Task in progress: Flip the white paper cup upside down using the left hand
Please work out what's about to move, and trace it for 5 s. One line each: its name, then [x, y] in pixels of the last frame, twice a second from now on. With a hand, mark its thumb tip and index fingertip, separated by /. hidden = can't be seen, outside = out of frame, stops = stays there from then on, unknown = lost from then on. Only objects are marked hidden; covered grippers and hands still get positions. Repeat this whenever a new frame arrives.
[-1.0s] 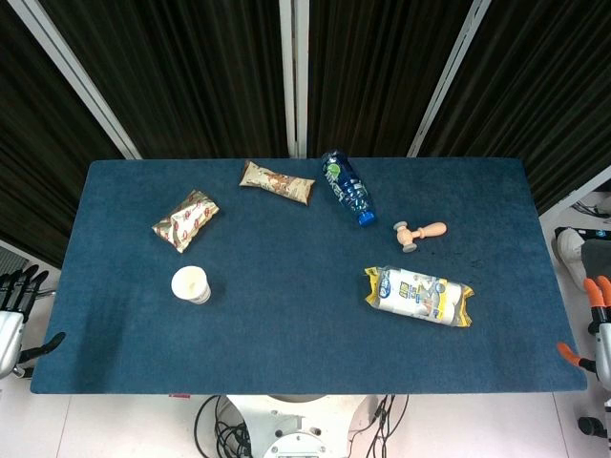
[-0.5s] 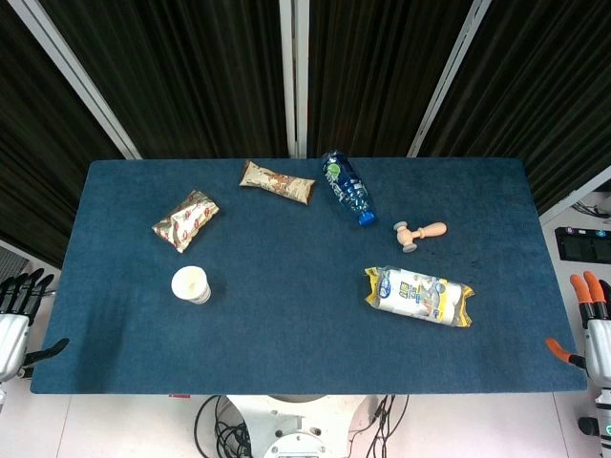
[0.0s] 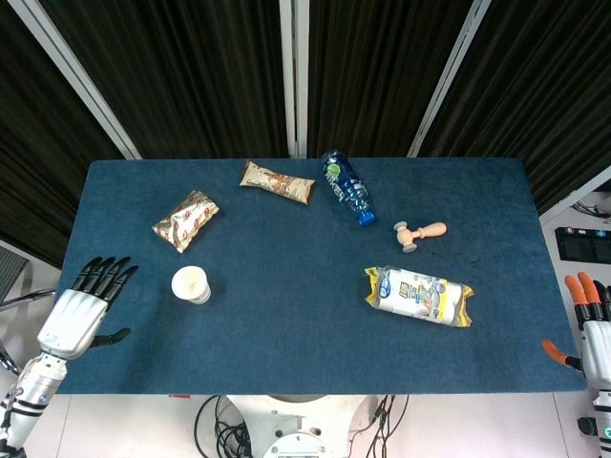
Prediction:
white paper cup: [191, 284] [191, 284] [191, 284] [191, 284] [199, 285] [229, 284] [245, 290] [244, 295] stops
left robot hand: [130, 330]/[137, 266] [174, 310]/[201, 260] [198, 304]/[222, 266] [197, 300]/[216, 271] [202, 299]/[219, 270] [228, 299]/[240, 268] [242, 305]/[248, 274] [242, 311]/[247, 279] [240, 312]/[246, 275] [236, 309]/[246, 269] [233, 313]/[253, 273]
right robot hand: [543, 341]/[568, 277] [555, 338]/[585, 274] [554, 339]/[583, 275] [553, 341]/[580, 277] [554, 342]/[580, 278] [552, 343]/[578, 279] [551, 344]/[576, 280] [550, 345]/[575, 280] [550, 345]/[573, 280] [552, 345]/[575, 280] [558, 341]/[585, 276]

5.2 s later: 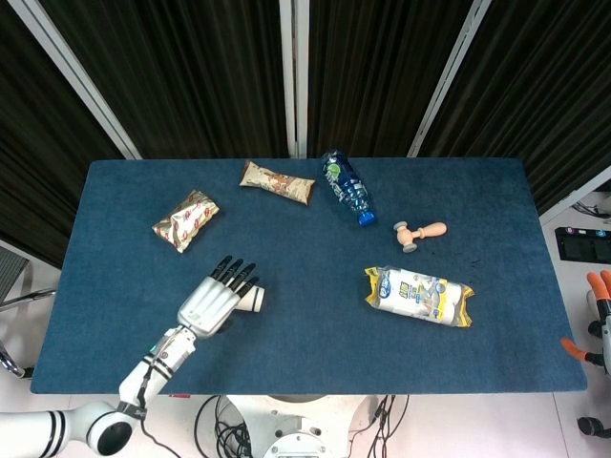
white paper cup: [242, 296] [242, 296] [242, 295] [246, 291] [259, 292] [248, 283] [230, 282] [231, 290] [228, 292] stops
left robot hand: [232, 317]/[258, 278] [237, 313]/[262, 280] [242, 310]/[267, 281] [249, 307]/[272, 281] [263, 306]/[282, 275] [257, 297]/[260, 263] [242, 294]/[239, 262] [241, 301]/[241, 268] [237, 304]/[238, 267] [201, 299]/[196, 247] [101, 314]/[92, 256]
right robot hand: [561, 339]/[590, 273] [560, 341]/[588, 275] [559, 341]/[584, 276] [556, 343]/[581, 278] [555, 343]/[579, 279] [554, 344]/[577, 279] [554, 344]/[577, 279] [555, 344]/[579, 279] [555, 345]/[577, 280] [563, 344]/[588, 277] [570, 346]/[599, 281]

